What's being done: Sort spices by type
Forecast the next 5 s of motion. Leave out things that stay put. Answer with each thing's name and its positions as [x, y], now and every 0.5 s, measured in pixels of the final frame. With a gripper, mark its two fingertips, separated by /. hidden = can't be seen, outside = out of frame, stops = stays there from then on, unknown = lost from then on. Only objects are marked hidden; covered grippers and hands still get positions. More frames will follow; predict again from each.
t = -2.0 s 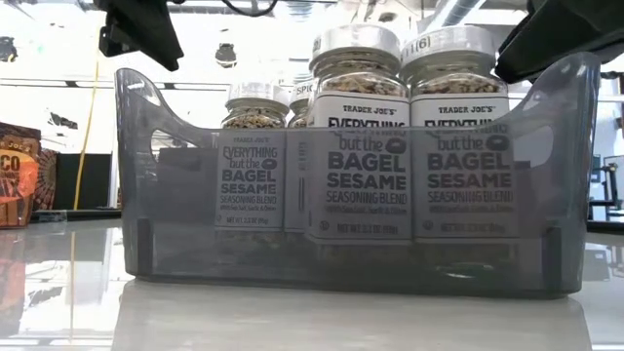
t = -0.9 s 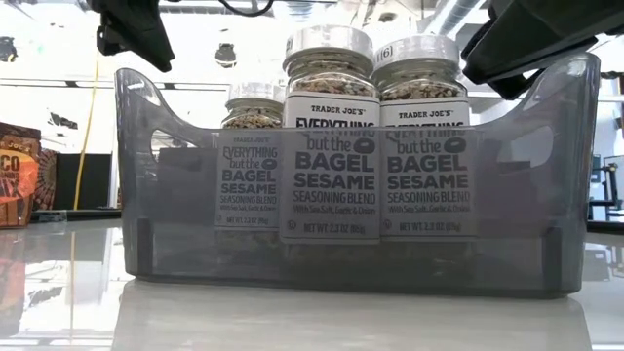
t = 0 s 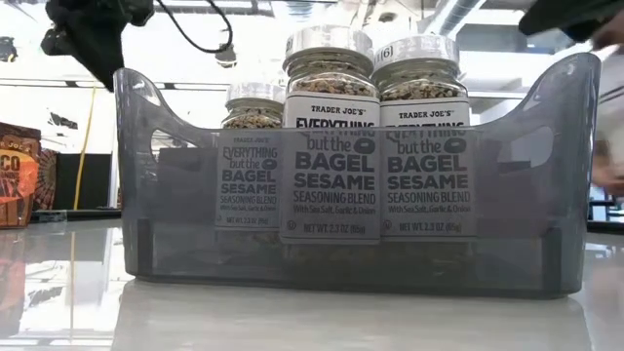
orange taco seasoning packet: [14, 175] [14, 175] [14, 175] [14, 175] [14, 175] [126, 112] [239, 48] [314, 20] [304, 60] hidden hidden
robot's left gripper: [121, 90]/[126, 86] [105, 124]/[116, 120] [76, 127]/[92, 131] [31, 138]/[51, 147] outside [76, 87]/[76, 87] [224, 10]/[224, 10] [304, 1]/[304, 1] [298, 86]/[298, 86] [279, 115]/[279, 115] [269, 145]/[269, 145]
robot's right gripper: [527, 36]/[525, 39] [523, 80]/[521, 81] [522, 89]/[521, 91] [520, 85]/[519, 87] [521, 88]/[519, 90] stops

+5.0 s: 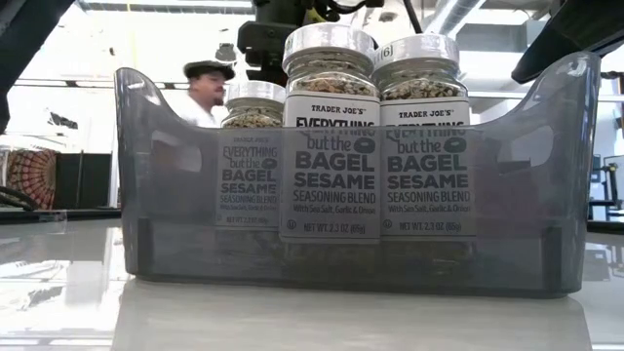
robot's left gripper: [269, 145]/[269, 145] [267, 145]/[266, 145] [267, 100]/[267, 98] [205, 25]/[205, 20] [154, 33]/[141, 20] [117, 92]/[105, 82] [140, 99]/[132, 92] [155, 115]/[149, 109] [154, 117]/[149, 110] [151, 121]/[146, 114] [151, 121]/[146, 114]
robot's right gripper: [521, 90]/[520, 91] [522, 89]/[520, 91] [521, 89]/[520, 91] [454, 71]/[454, 74] [365, 60]/[380, 76] [345, 60]/[371, 86] [351, 93]/[379, 108] [369, 125]/[406, 137] [462, 173]/[505, 168] [496, 180]/[542, 170] [503, 206]/[549, 200]

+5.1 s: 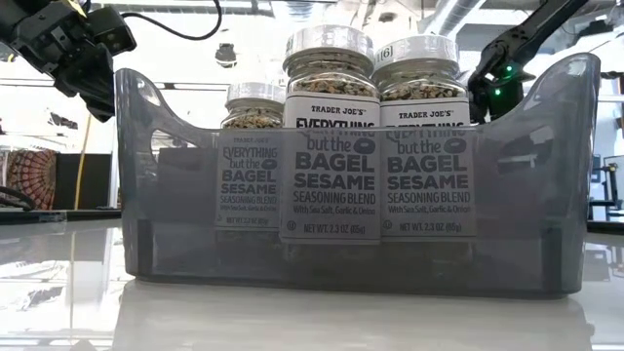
robot's left gripper: [151, 121]/[146, 114] [151, 121]/[146, 113] [151, 121]/[146, 114] [148, 125]/[143, 117] [146, 125]/[141, 117] [144, 127]/[139, 120] [142, 130]/[136, 123] [140, 133]/[134, 126] stops
robot's right gripper: [507, 208]/[551, 203] [497, 200]/[525, 197] [405, 127]/[428, 133] [366, 125]/[389, 129] [360, 145]/[384, 148] [354, 154]/[377, 158] [338, 152]/[361, 159] [344, 145]/[368, 151] [346, 150]/[370, 156] [350, 159]/[374, 164] [359, 170]/[384, 172]

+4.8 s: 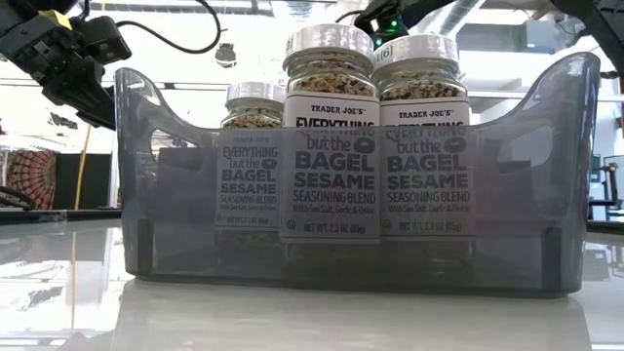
robot's right gripper: [360, 162]/[384, 165] [350, 180]/[381, 184] [340, 169]/[378, 173] [353, 163]/[360, 164] [360, 169]/[360, 169] [359, 180]/[359, 180] [377, 135]/[378, 135] [449, 89]/[457, 89] [557, 65]/[614, 64] outside outside

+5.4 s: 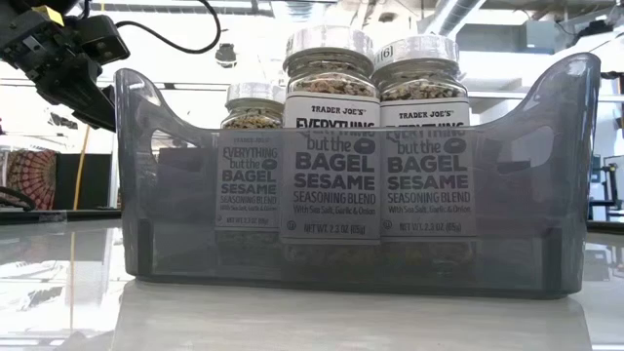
orange taco seasoning packet: hidden hidden [581, 80] [392, 43] [362, 23] hidden hidden hidden hidden hidden hidden
robot's right gripper: outside outside [614, 41]/[614, 42] [385, 47]/[386, 47] [362, 26]/[362, 26] [368, 89]/[368, 89] [376, 116]/[376, 116] [364, 107]/[364, 107] [372, 115]/[372, 115] [363, 121]/[363, 122] [358, 145]/[358, 145]

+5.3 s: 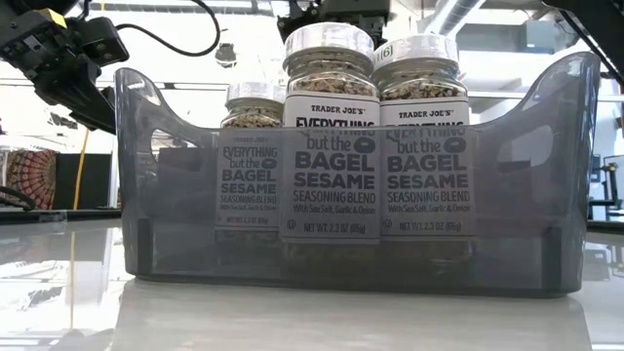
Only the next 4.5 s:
robot's left gripper: [130, 137]/[123, 130] [129, 138]/[122, 131] [129, 138]/[122, 131] [130, 138]/[123, 131] [163, 105]/[157, 96] [198, 74]/[191, 67] [174, 61]/[164, 52] [160, 69]/[149, 59] [153, 80]/[142, 71] [151, 96]/[140, 83]
robot's right gripper: [358, 138]/[358, 139] [368, 156]/[368, 157] [354, 134]/[355, 139] [355, 65]/[360, 82] [424, 27]/[422, 41] [447, 67]/[445, 85] [466, 50]/[458, 68] [475, 79]/[468, 97] [492, 106]/[484, 124] [513, 92]/[495, 111]

